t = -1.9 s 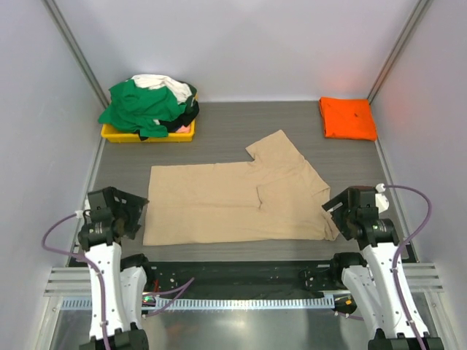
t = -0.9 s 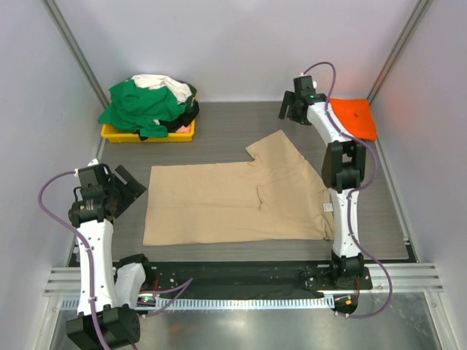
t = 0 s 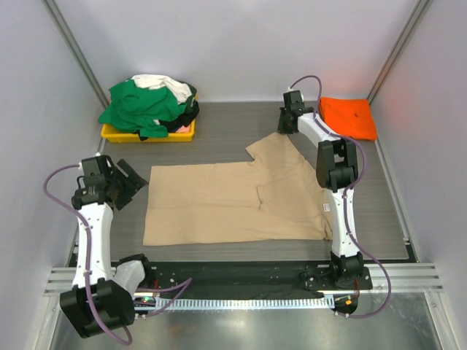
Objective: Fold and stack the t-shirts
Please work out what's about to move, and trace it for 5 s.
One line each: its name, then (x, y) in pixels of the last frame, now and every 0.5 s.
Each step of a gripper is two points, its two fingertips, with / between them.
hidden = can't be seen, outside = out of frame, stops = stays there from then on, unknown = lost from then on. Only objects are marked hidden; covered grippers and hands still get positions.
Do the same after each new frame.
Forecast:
tan t-shirt: (244, 198) (244, 199) (244, 199) (244, 200) (243, 201) (240, 206) (240, 209) (241, 212) (242, 212) (236, 189) (249, 180)
robot's left gripper: (132, 197)/(146, 182) (141, 162)/(152, 153) (149, 173)/(160, 167) (155, 169)/(157, 168) (153, 165)/(153, 165) (151, 174)/(151, 174) (145, 178)/(145, 178) (122, 190)/(135, 175) (161, 200)/(176, 192) (167, 210)/(181, 204) (226, 221)/(238, 215)
robot's right gripper: (281, 132)/(281, 132) (278, 141)/(278, 141) (276, 137)/(276, 137) (277, 145)/(277, 145) (284, 148)/(284, 148) (306, 167)/(306, 167) (319, 188)/(319, 188) (315, 197)/(331, 211) (291, 197)/(308, 209) (276, 149)/(290, 158) (252, 117)/(265, 124)

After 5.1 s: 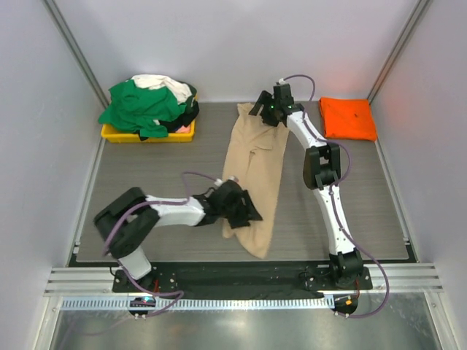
tan t-shirt: (255, 179) (266, 182) (266, 182) (266, 182) (266, 182) (265, 181) (264, 174) (263, 154) (262, 149) stops
robot's left gripper: (248, 226)/(260, 220) (255, 251)/(270, 247) (238, 234)/(255, 231) (226, 242)/(240, 240) (240, 250)/(250, 248) (241, 249)/(243, 248) (246, 227)/(246, 227) (234, 173)/(234, 173) (234, 156)/(234, 156) (214, 132)/(221, 127) (202, 176)/(212, 173)
robot's right gripper: (249, 115)/(262, 122) (245, 112)/(258, 119) (251, 113)/(267, 122) (283, 177)/(306, 186) (294, 229)/(313, 239) (295, 244)/(295, 244) (291, 222)/(292, 222) (291, 170)/(292, 170) (287, 155)/(288, 156) (293, 118)/(306, 125) (260, 168)/(272, 170)

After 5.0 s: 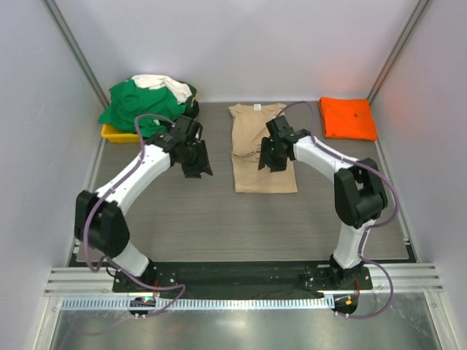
tan t-shirt: (262, 149) (262, 148) (260, 144) (260, 142) (260, 142) (260, 142) (260, 142) (260, 142) (260, 142) (258, 150) (256, 179)
robot's left gripper: (202, 176)/(212, 173) (158, 198)/(169, 196) (156, 197)/(168, 195) (185, 194)/(197, 191) (225, 183)/(237, 179) (232, 183)/(244, 178) (234, 179)/(246, 175) (238, 180)/(242, 178) (240, 179)/(240, 179) (239, 185)/(239, 185) (238, 225)/(238, 225)
robot's right gripper: (260, 168)/(272, 170) (260, 158)/(270, 158) (272, 121)/(285, 125) (280, 156)/(294, 159) (286, 174)/(298, 179) (287, 173)/(299, 178) (288, 177)/(299, 183) (291, 174)/(301, 180) (290, 175)/(294, 178) (291, 186)/(291, 186) (298, 204)/(298, 204)

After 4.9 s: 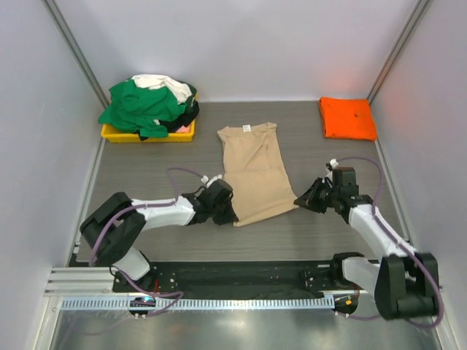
tan t-shirt: (256, 174) (259, 206) (261, 197) (259, 190) (257, 186) (253, 184) (254, 184) (254, 184) (254, 184) (254, 184) (250, 188)
robot's left gripper: (237, 219)/(237, 219) (244, 252)/(245, 252) (234, 218)/(234, 218) (227, 187)/(227, 187) (221, 175)/(223, 173) (207, 155)/(218, 151) (224, 188)/(233, 186) (218, 178)/(230, 177) (181, 187)/(195, 187) (162, 196)/(179, 195) (162, 196)/(179, 196)
robot's right gripper: (297, 202)/(297, 202) (306, 223)/(306, 223) (309, 200)/(309, 200) (298, 169)/(298, 169) (285, 153)/(290, 157) (279, 145)/(292, 153) (273, 199)/(281, 203) (277, 179)/(290, 184) (274, 149)/(287, 152) (268, 157)/(286, 161) (262, 164)/(272, 166)

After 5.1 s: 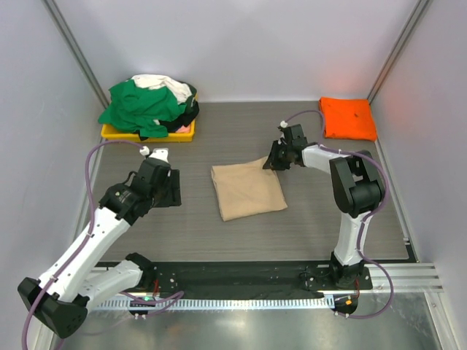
tan t-shirt: (248, 190) (277, 164) (313, 135) (331, 119) (338, 114) (343, 115) (346, 117) stops
robot's left gripper: (162, 196)/(179, 196) (152, 195)/(172, 193) (150, 196)/(171, 194) (150, 196)/(172, 194) (150, 196)/(172, 194) (150, 196)/(171, 194) (150, 195)/(171, 193) (149, 195)/(170, 193) (143, 196)/(171, 192) (139, 197)/(167, 192) (137, 197)/(165, 190)
robot's right gripper: (265, 168)/(266, 168) (285, 146)/(286, 146) (325, 104)/(326, 104) (337, 90)/(338, 90) (350, 81)/(351, 81) (356, 85)/(357, 85) (361, 97)/(362, 97) (373, 95)/(392, 105) (324, 75)/(349, 88) (250, 205)/(271, 204) (239, 226)/(260, 221)

